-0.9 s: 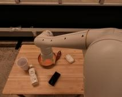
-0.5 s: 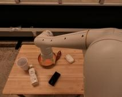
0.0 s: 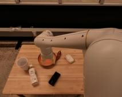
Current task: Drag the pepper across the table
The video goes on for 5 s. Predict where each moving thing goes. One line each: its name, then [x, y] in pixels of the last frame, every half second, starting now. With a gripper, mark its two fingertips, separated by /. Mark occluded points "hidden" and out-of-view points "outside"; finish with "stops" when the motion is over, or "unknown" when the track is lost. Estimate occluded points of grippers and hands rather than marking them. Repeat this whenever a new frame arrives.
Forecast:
robot's right gripper: [43, 64]/[55, 63] [43, 64]/[55, 63] [43, 64]/[55, 63] [43, 64]/[55, 63] [44, 62]/[56, 61] [48, 57]/[59, 57] [50, 55]/[60, 55] [54, 52]/[63, 53] [56, 51]/[65, 52] [56, 52]/[64, 52] [57, 52]/[63, 53]

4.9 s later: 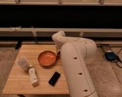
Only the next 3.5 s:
dark red pepper: [58, 56] [60, 55] [61, 55] [64, 54] [66, 54] [68, 54] [69, 54] [70, 54]
robot's right gripper: [57, 52]/[63, 53] [61, 52]/[62, 52] [63, 52]/[63, 52] [66, 51]/[66, 51] [68, 51]/[69, 51] [71, 51]/[71, 51] [71, 51]/[74, 52] [70, 49]/[78, 53]

